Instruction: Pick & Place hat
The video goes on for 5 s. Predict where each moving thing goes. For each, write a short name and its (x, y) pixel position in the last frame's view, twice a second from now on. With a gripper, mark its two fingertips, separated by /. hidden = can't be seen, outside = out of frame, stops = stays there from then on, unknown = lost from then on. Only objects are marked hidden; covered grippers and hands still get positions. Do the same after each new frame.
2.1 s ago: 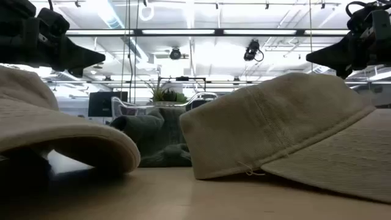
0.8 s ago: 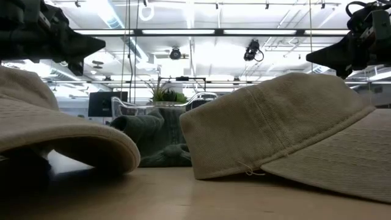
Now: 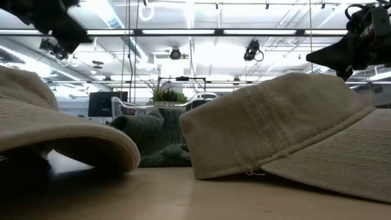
dark green cap: hidden hidden hidden hidden hidden hidden hidden hidden (76, 56) (142, 59) (176, 68)
beige cap: (49, 122) (49, 122) (49, 122) (49, 122) (49, 122) (53, 123) (57, 123) (67, 126) stops
robot's left gripper: (93, 44)/(87, 35) (50, 57)/(40, 44) outside outside outside outside outside outside (73, 50)/(73, 50) (138, 51)/(138, 51) (167, 70)/(168, 70)
robot's right gripper: (306, 57)/(306, 57) (307, 56)/(306, 58) (313, 18)/(307, 28) (289, 6)/(284, 15) (255, 25)/(253, 29) (238, 32)/(236, 34) (235, 33)/(234, 36) (239, 46)/(237, 48) (239, 44)/(237, 47) (239, 44)/(237, 47) (241, 49)/(239, 52)

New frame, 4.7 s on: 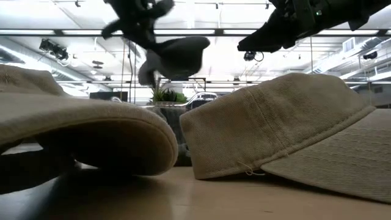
dark green cap: (174, 60) (177, 74) (180, 88) (179, 104) (175, 118) (174, 123) (174, 123) (174, 123) (174, 123) hidden hidden
dark green cap: (160, 137) (160, 137) (160, 137) (160, 137) (160, 137) (160, 137) (160, 137) (160, 137) (162, 137) (162, 125) (161, 100)
robot's left gripper: (157, 54)/(158, 53) (181, 77)/(182, 77) (172, 82)/(173, 82) (156, 96)/(157, 96) (148, 116)/(154, 116) (150, 92)/(157, 91) (159, 72)/(163, 69) (174, 95)/(179, 91) (162, 125)/(167, 125) (159, 136)/(159, 136) (163, 74)/(163, 74)
robot's right gripper: (239, 45)/(237, 48) (242, 51)/(240, 54) (248, 64)/(246, 66) (249, 66)/(246, 68) (249, 66)/(247, 69) (249, 66)/(247, 69) (254, 59)/(248, 66) (260, 60)/(252, 67) (264, 66)/(256, 73) (261, 61)/(253, 69) (262, 63)/(254, 71)

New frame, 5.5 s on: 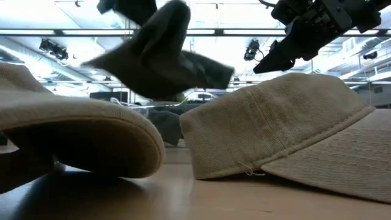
dark green cap: (160, 59) (165, 77) (165, 94) (163, 102) (163, 102) (163, 102) (163, 103) (163, 106) (163, 109) (165, 110) (167, 112)
robot's left gripper: (163, 37)/(163, 37) (167, 46)/(167, 46) (169, 90)/(169, 90) (169, 93)/(170, 95) (159, 76)/(162, 77) (125, 100)/(126, 101) (124, 106)/(125, 106) (131, 106)/(131, 106) (129, 83)/(129, 83) (161, 83)/(161, 83) (146, 119)/(146, 119)

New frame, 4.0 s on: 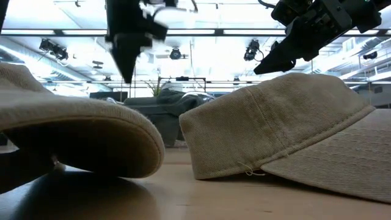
dark green cap: hidden hidden hidden hidden hidden hidden hidden (361, 83) (305, 52) (274, 50) (259, 43)
robot's left gripper: (129, 83)/(129, 83) (161, 83)/(161, 83) (146, 119)/(146, 119) (150, 86)/(150, 86) (158, 48)/(159, 48) (157, 53)/(161, 54) (158, 53)/(162, 54) (159, 53)/(162, 54) (163, 51)/(166, 52) (195, 32)/(199, 26) (201, 25)/(205, 17)
robot's right gripper: (262, 63)/(255, 71) (262, 63)/(255, 71) (262, 63)/(255, 71) (268, 68)/(260, 75) (362, 104)/(362, 106) outside outside outside (272, 37)/(272, 37) (254, 37)/(254, 37) (239, 24)/(239, 24)

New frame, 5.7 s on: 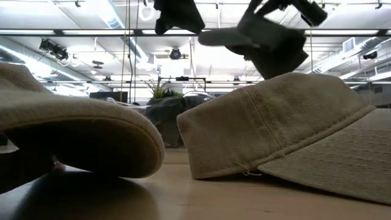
dark green cap: (261, 45) (249, 52) (248, 53) (247, 52) (231, 59) (208, 59) (174, 61) (170, 87) (166, 95) (162, 95) (162, 95)
robot's left gripper: (201, 31)/(204, 25) (208, 24)/(210, 17) (206, 28)/(208, 18) (206, 38)/(210, 26) (212, 42)/(213, 41) (191, 41)/(191, 39) (154, 41)/(154, 40) (156, 83)/(157, 82) (143, 94)/(146, 90) (104, 90)/(109, 84) (165, 71)/(168, 69)
robot's right gripper: (242, 29)/(241, 29) (234, 35)/(233, 35) (235, 33)/(234, 33) (234, 32)/(234, 32) (232, 43)/(230, 39) (257, 65)/(250, 55) (262, 68)/(257, 59) (260, 68)/(255, 59) (256, 68)/(251, 60) (253, 68)/(248, 60) (240, 62)/(236, 55)

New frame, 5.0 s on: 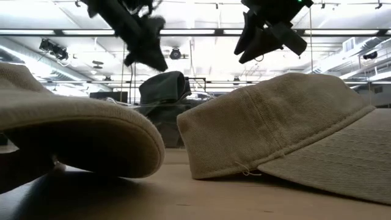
dark green cap: (171, 131) (167, 133) (162, 133) (159, 133) stops
dark green cap: (167, 119) (164, 120) (159, 121) (156, 121) stops
dark green cap: (162, 95) (158, 98) (154, 106) (150, 105) stops
beige cap: (294, 136) (294, 136) (294, 136) (294, 136) (294, 136) (294, 136) (296, 136) (298, 136) (299, 105) (286, 58) (320, 87)
clear plastic bin: (161, 122) (156, 120) (152, 119) (149, 119) stops
robot's left gripper: (165, 71)/(168, 69) (156, 107)/(156, 107) (149, 129)/(149, 129) (156, 104)/(156, 104) (166, 52)/(166, 52) (168, 50)/(168, 49) (173, 60)/(173, 59) (178, 60)/(180, 55) stops
robot's right gripper: (240, 62)/(236, 55) (238, 69)/(234, 62) (237, 73)/(233, 67) (240, 77)/(236, 71) (272, 68)/(257, 71) (353, 46)/(299, 66) (376, 96)/(303, 105) (330, 115)/(311, 117) (316, 81)/(315, 81) (294, 47)/(294, 47) (303, 78)/(303, 78)

